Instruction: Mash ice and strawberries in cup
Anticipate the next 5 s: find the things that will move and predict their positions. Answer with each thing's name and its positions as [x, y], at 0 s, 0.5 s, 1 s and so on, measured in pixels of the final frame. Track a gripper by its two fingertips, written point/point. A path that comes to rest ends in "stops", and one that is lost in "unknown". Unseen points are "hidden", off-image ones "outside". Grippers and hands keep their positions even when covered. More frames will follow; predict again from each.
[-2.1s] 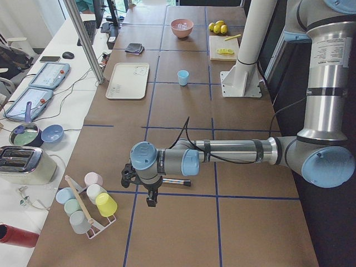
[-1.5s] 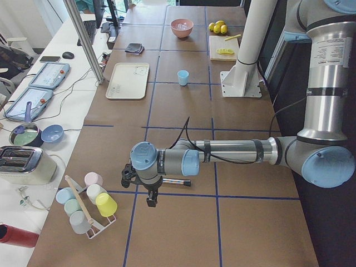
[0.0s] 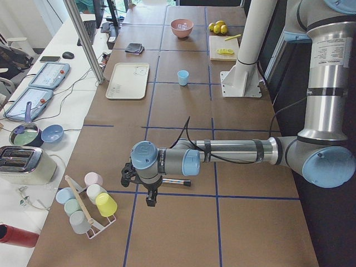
robot's right gripper: [174, 2]/outside [179, 8]/[179, 3] [182, 13]/[182, 9] [184, 17]/[184, 13] [185, 20]/[185, 17] [187, 23]/[186, 20] [187, 25]/[186, 22] [186, 26]/[185, 23] stops

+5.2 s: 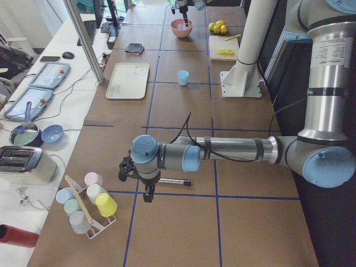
clear ice cube: [186, 27] [185, 21] [183, 16] [176, 20] [176, 39] [180, 54] [182, 61] [184, 68] [185, 72] hidden hidden
robot's right gripper: [187, 28]/[186, 25] [186, 25]/[185, 23] [185, 17]/[185, 15] [174, 18]/[173, 17] [175, 38]/[175, 37] [182, 60]/[182, 58] [184, 70]/[185, 68] [185, 73]/[185, 70] [185, 73]/[185, 70] [184, 73]/[185, 67] [184, 73]/[185, 65]

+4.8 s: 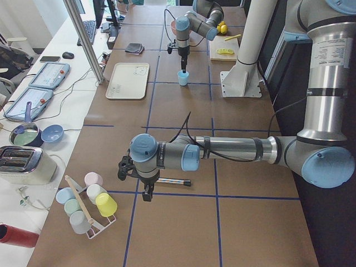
robot's right gripper: [184, 73]/[185, 66] [184, 72]/[185, 65] [178, 60]/[180, 53] [181, 37]/[181, 32] [183, 24]/[182, 19] [183, 21]/[182, 17] [184, 24]/[183, 19] [184, 26]/[184, 21] [183, 28]/[183, 24] stops

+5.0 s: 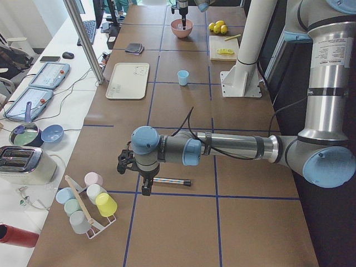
clear ice cube: [184, 28] [184, 28] [184, 28] [184, 29] [182, 33] [180, 38] [181, 47] [182, 59] [184, 70] hidden hidden
robot's right gripper: [184, 31]/[183, 27] [183, 31]/[183, 27] [184, 30]/[184, 27] [184, 29]/[184, 28] [182, 22]/[182, 21] [178, 31]/[178, 30] [181, 55]/[181, 53] [182, 69]/[182, 67] [184, 72]/[184, 70] [184, 73]/[185, 69] [184, 74]/[185, 66]

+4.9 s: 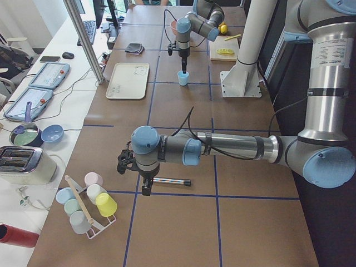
robot's right gripper: [184, 74]/[185, 66] [181, 66]/[181, 58] [178, 41]/[178, 34] [176, 21]/[176, 15] [177, 20]/[178, 15] [178, 22]/[179, 16] [178, 23]/[179, 18] [179, 27]/[180, 21] [179, 28]/[180, 23] stops

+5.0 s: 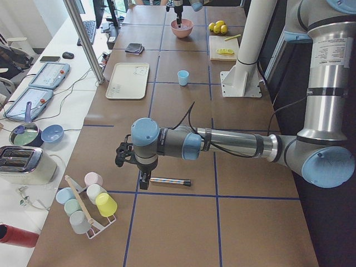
clear ice cube: [180, 28] [180, 28] [179, 27] [179, 25] [178, 26] [174, 29] [175, 39] [179, 53] [181, 63] [183, 70] [183, 72]
robot's right gripper: [179, 29]/[180, 24] [179, 29]/[180, 25] [179, 29]/[179, 25] [179, 28]/[179, 27] [178, 23]/[178, 22] [172, 25]/[173, 23] [174, 40]/[174, 39] [178, 54]/[178, 52] [181, 65]/[181, 63] [183, 71]/[183, 69] [184, 72]/[184, 69]

